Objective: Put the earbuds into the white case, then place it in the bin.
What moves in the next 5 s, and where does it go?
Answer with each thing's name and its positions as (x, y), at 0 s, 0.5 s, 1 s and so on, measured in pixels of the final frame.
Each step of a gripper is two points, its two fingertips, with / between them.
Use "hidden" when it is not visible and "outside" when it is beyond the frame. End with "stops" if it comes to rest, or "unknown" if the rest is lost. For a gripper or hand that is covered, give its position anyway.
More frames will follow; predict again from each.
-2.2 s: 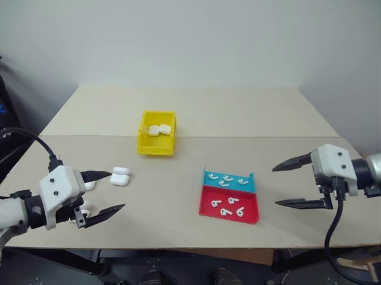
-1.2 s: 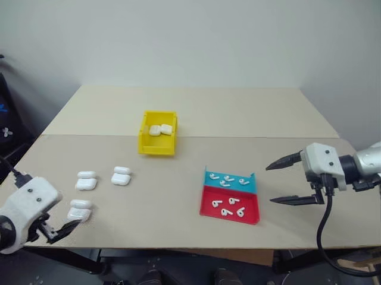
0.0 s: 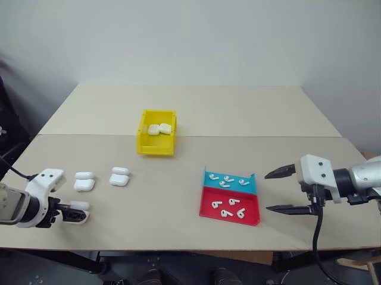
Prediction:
white earbud charging case: (79, 211) (79, 211) (75, 206) (91, 178) (160, 158) (175, 179) (180, 186) (183, 189) stops
left gripper: (80, 208)/(86, 216) (84, 211)/(91, 216) (81, 206)/(88, 211) (96, 176)/(105, 185) (158, 153)/(172, 170) (173, 170)/(186, 192) (178, 176)/(191, 199) (181, 179)/(194, 203) (179, 179)/(192, 202) stops
right gripper: (264, 178)/(266, 208) (265, 177)/(266, 207) (265, 175)/(266, 205) (267, 169)/(267, 199) (264, 168)/(268, 199) (253, 183)/(259, 211) (243, 193)/(248, 215) (237, 198)/(244, 216) (233, 200)/(241, 215) (234, 202)/(242, 215) (234, 204)/(242, 215)

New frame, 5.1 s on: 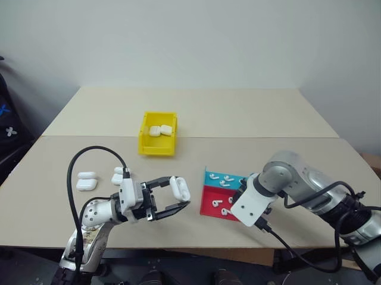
white earbud charging case: (180, 189) (180, 190) (180, 191) (181, 191) (181, 192) (181, 191) (184, 185) (192, 172) (201, 164) (205, 164) (206, 164)
white earbud: hidden hidden hidden hidden hidden hidden (239, 186) (228, 149) (221, 124) (215, 142) (210, 155)
left gripper: (177, 179)/(190, 202) (178, 180)/(191, 203) (178, 181)/(191, 204) (179, 182)/(192, 204) (178, 182)/(191, 205) (179, 181)/(191, 204) (181, 176)/(195, 199) (189, 163)/(203, 189) (198, 154)/(211, 183) (202, 154)/(216, 184) (203, 154)/(218, 185)
right gripper: (235, 204)/(242, 215) (235, 205)/(243, 216) (236, 207)/(243, 216) (236, 207)/(243, 216) (237, 209)/(242, 216) (237, 207)/(241, 212) (236, 189)/(239, 197) (226, 143)/(225, 154) (218, 118)/(216, 131) (212, 134)/(211, 148) (206, 148)/(206, 162)

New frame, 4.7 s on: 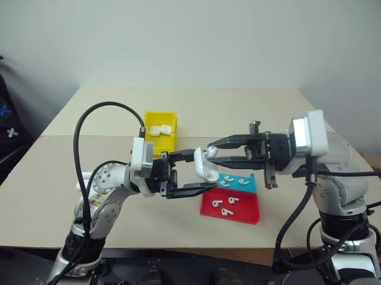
white earbud charging case: (206, 164) (206, 164) (203, 168) (192, 180) (190, 185) (188, 191) (188, 190) (188, 189) (194, 173) (206, 155) (210, 152)
white earbud: (211, 153) (208, 156) (205, 161) (193, 173) (191, 178) (189, 183) (189, 182) (189, 182) (196, 166) (208, 148) (212, 145)
white earbud: (243, 182) (243, 182) (243, 182) (243, 182) (243, 182) (243, 182) (243, 182) (243, 182) (244, 151) (251, 113) (233, 130)
left gripper: (203, 154)/(218, 185) (203, 154)/(217, 185) (200, 158)/(214, 187) (189, 170)/(201, 196) (187, 175)/(200, 201) (186, 180)/(198, 206) (186, 179)/(198, 205) (185, 179)/(198, 204) (191, 164)/(205, 189) (203, 147)/(218, 173) (207, 144)/(222, 171)
right gripper: (208, 145)/(208, 160) (205, 149)/(205, 163) (213, 147)/(213, 166) (229, 148)/(230, 164) (235, 162)/(237, 175) (240, 177)/(245, 185) (239, 177)/(244, 185) (240, 178)/(243, 184) (243, 147)/(242, 154) (253, 106)/(247, 115) (235, 123)/(230, 133)

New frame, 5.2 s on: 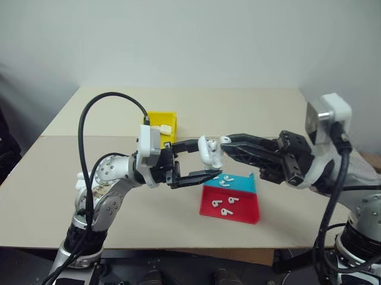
white earbud charging case: (210, 153) (211, 153) (210, 154) (209, 154) (211, 154) (220, 159) (220, 158) (220, 157) (216, 156) (216, 154) (208, 132)
white earbud: (213, 145) (214, 146) (213, 146) (212, 147) (214, 148) (222, 152) (222, 151) (222, 151) (219, 150) hidden hidden
white earbud: (224, 143) (219, 151) (218, 157) (217, 159) (217, 160) (226, 164) (225, 163) (225, 162) (222, 160) hidden hidden
left gripper: (207, 144)/(223, 172) (208, 144)/(224, 172) (208, 145)/(223, 172) (207, 145)/(222, 172) (208, 147)/(223, 173) (217, 150)/(230, 175) (217, 149)/(230, 174) (217, 148)/(230, 173) (214, 147)/(227, 170) (212, 144)/(225, 167) (195, 123)/(210, 139)
right gripper: (225, 136)/(220, 146) (221, 145)/(216, 154) (219, 150)/(214, 161) (227, 148)/(223, 160) (235, 139)/(233, 148) (207, 135)/(206, 138) (208, 133)/(208, 136) (210, 132)/(210, 135) (198, 144)/(198, 147) (207, 138)/(207, 140) (232, 86)/(231, 89)

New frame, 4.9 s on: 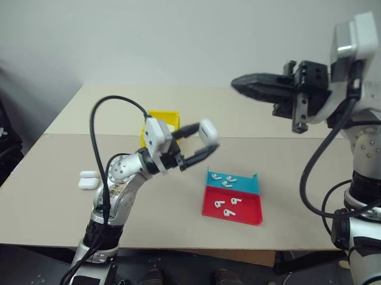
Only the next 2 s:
white earbud charging case: (208, 132) hidden (165, 127) (166, 137) (167, 139)
left gripper: (204, 125)/(218, 145) (161, 114)/(176, 116) (154, 122)/(173, 121) (161, 124)/(181, 137) (149, 151)/(158, 181)
right gripper: (232, 81)/(231, 84) (230, 106)/(230, 108) (226, 119)/(225, 121) (240, 145)/(240, 147) (281, 171)/(281, 173)

